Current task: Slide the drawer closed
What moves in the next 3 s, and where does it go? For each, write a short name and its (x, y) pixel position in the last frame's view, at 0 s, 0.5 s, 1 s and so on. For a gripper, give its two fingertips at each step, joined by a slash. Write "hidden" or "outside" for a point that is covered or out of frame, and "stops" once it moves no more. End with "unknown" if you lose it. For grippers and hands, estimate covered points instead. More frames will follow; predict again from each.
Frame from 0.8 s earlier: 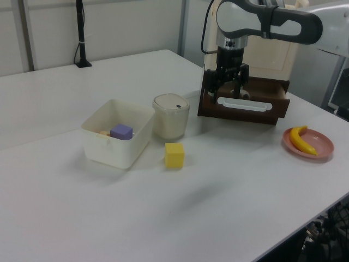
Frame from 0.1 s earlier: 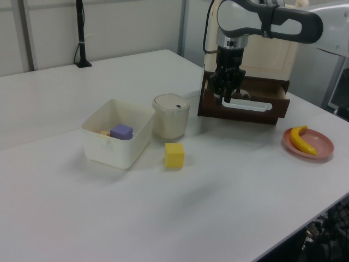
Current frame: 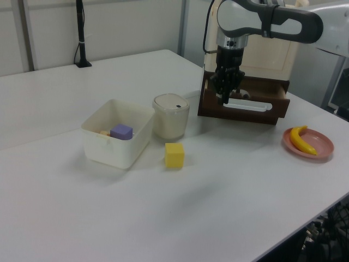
brown drawer with white handle: (246, 97) (246, 97) (246, 97) (246, 93) (245, 86) stops
gripper: (225, 102)/(220, 104) (229, 100)/(226, 101) (237, 111)/(234, 111) (238, 112)/(235, 111) (244, 97)/(241, 97) (245, 91)/(243, 90) (233, 100)/(230, 101)

